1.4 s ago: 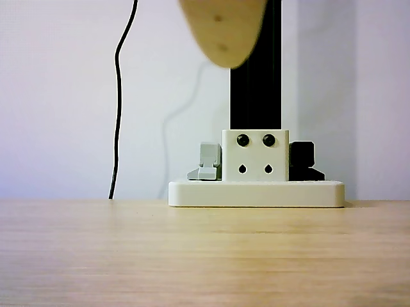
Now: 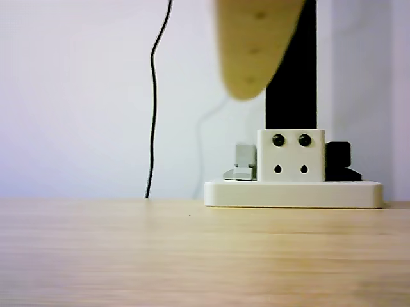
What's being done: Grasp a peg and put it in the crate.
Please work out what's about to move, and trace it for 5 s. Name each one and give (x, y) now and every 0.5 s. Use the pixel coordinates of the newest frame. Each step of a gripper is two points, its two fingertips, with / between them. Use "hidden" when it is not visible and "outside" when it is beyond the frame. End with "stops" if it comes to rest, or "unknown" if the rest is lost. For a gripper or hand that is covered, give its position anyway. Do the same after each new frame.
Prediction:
blue clothes peg: hidden hidden hidden (192, 244) (207, 243) (223, 243) (231, 242) (233, 242) (236, 180) (238, 22) (236, 12)
white robot gripper: (240, 97)/(245, 99) (243, 138)/(272, 145) (242, 95)/(267, 101) (240, 139)/(267, 147) (218, 163)/(262, 171) (196, 186)/(258, 195) (189, 222)/(255, 232) (202, 247)/(254, 258) (223, 180)/(255, 189) (227, 18)/(259, 26) (230, 4)/(261, 7)

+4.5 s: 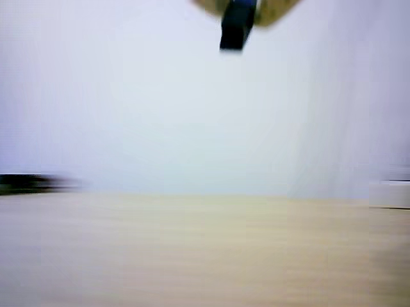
blue clothes peg: (238, 22) (236, 12) (236, 55) (236, 100) (228, 134) (216, 165) (286, 178) hidden hidden hidden hidden
white robot gripper: (227, 18)/(259, 26) (230, 4)/(261, 7) (230, 43)/(259, 51) (228, 86)/(256, 95) (215, 102)/(255, 112) (194, 103)/(255, 116) (211, 84)/(254, 97) outside outside (225, 49)/(229, 52) (225, 64)/(228, 67)

